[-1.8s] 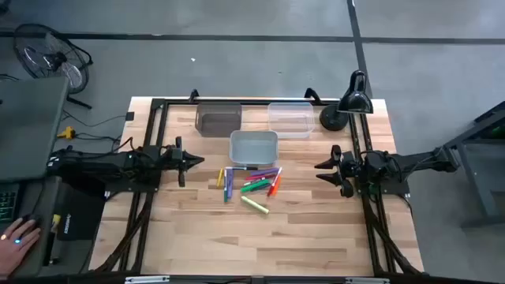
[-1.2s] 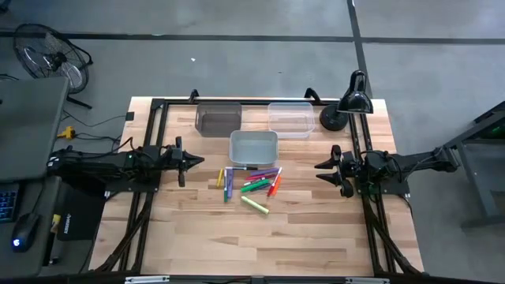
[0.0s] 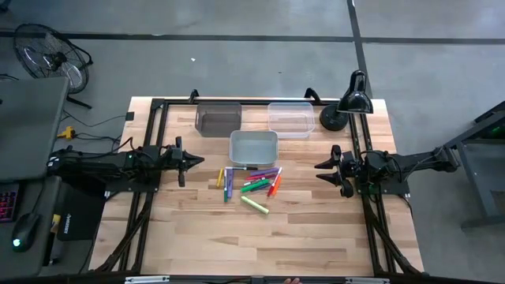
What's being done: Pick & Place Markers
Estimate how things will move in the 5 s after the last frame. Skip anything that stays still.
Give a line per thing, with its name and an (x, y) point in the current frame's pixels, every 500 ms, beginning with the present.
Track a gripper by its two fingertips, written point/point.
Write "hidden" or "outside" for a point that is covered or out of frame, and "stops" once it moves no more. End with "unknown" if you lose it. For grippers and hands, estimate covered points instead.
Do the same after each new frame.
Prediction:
robot's right gripper: (316, 175)/(315, 168) (316, 175)/(315, 168) (316, 175)/(315, 168) (316, 175)/(315, 167) (317, 174)/(315, 166) (310, 164)/(310, 157) (285, 171)/(286, 162) (267, 187)/(268, 178) (264, 196)/(266, 189) (256, 199)/(259, 192) (258, 203)/(261, 196)

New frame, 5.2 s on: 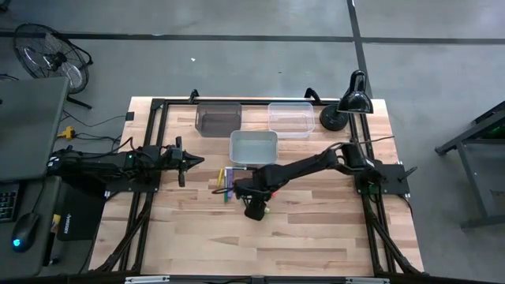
pale green highlighter: (255, 205) (256, 204) (256, 204) (256, 204) (257, 202) (258, 202) (259, 201) (264, 201) (275, 195) (284, 185) hidden
robot's right gripper: (259, 205)/(261, 198) (257, 206)/(261, 199) (257, 204)/(261, 197) (257, 205)/(260, 198) (261, 207)/(264, 201) (262, 205)/(264, 201) (263, 204)/(264, 201) (265, 202)/(266, 199) (280, 195)/(281, 192) (288, 179)/(290, 176) (290, 158)/(292, 156)

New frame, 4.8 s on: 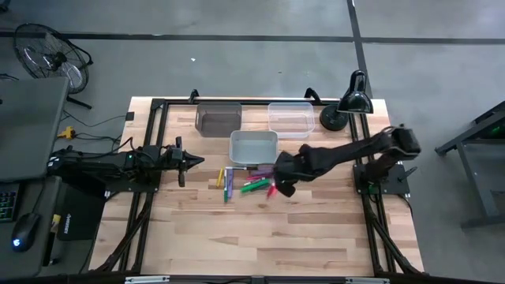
robot's right gripper: (290, 170)/(292, 167) (284, 137)/(286, 135) (285, 116)/(287, 113) (288, 115)/(289, 112) (290, 116)/(290, 113) (294, 119)/(294, 116) (295, 125)/(295, 122) (294, 127)/(294, 121) (295, 125)/(295, 119) (288, 127)/(288, 122) (274, 151)/(273, 145)

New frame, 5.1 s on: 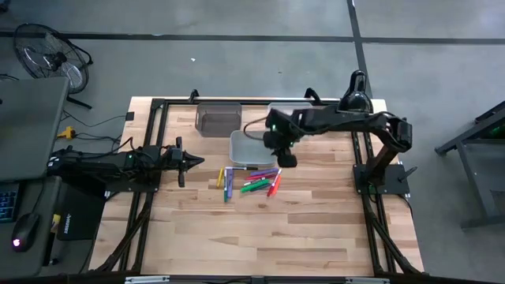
slim purple marker: (260, 188) hidden hidden hidden hidden hidden hidden (258, 197) stops
robot's right gripper: (272, 156)/(271, 150) (260, 180)/(258, 174) (251, 193)/(249, 187) (251, 193)/(249, 188) (251, 191)/(248, 186) (251, 192)/(249, 187) (252, 191)/(251, 188) (252, 191)/(251, 188) (254, 189)/(253, 186) (258, 181)/(257, 177) (271, 170)/(270, 167)

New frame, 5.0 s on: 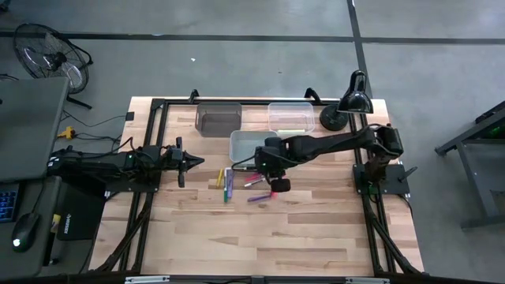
thick green marker: hidden hidden (293, 160) hidden hidden hidden hidden (293, 117) (293, 118) (293, 121) (292, 125)
robot's right gripper: (271, 170)/(270, 167) (280, 165)/(279, 161) (288, 163)/(288, 159) (295, 150)/(296, 147) (290, 130)/(290, 126) (287, 118)/(287, 114) (282, 114)/(282, 111) (285, 119)/(286, 116) (286, 122)/(286, 119) stops

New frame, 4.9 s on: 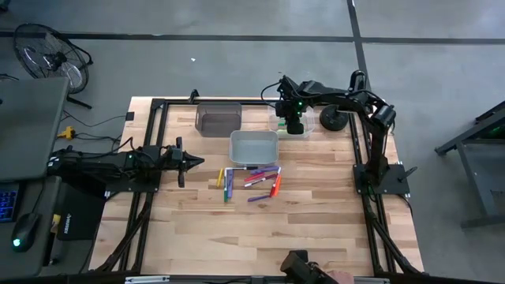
robot's right gripper: (286, 125)/(286, 121) (288, 124)/(287, 120) (290, 124)/(289, 119) (284, 131)/(284, 126) (282, 159)/(281, 154) (283, 176)/(282, 171) (280, 172)/(280, 166) (279, 170)/(278, 165) (276, 171)/(275, 166) (275, 174)/(275, 169) (275, 176)/(274, 171)

